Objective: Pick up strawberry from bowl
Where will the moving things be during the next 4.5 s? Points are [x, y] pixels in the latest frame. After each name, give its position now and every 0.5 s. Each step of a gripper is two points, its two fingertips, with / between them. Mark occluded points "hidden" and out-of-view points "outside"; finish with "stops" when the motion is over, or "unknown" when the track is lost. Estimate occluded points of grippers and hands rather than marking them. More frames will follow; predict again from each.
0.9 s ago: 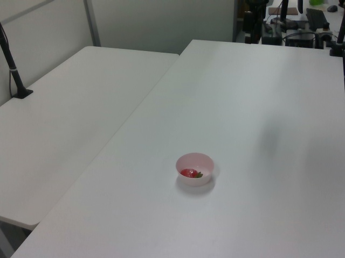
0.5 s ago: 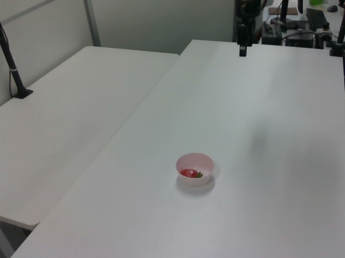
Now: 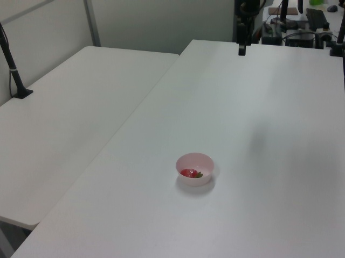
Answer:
red strawberry: [191, 175] [191, 175] [191, 175] [191, 175] [191, 175] [191, 175] [191, 173] [188, 166] [190, 130] [204, 107]
gripper: [247, 46]/[242, 55] [247, 48]/[241, 57] [241, 58]/[238, 69] [219, 116]/[209, 131] [206, 150]/[193, 165] [196, 156]/[184, 170] [197, 168]/[189, 179] [195, 169]/[189, 177] [188, 121]/[182, 127] [210, 99]/[206, 105]

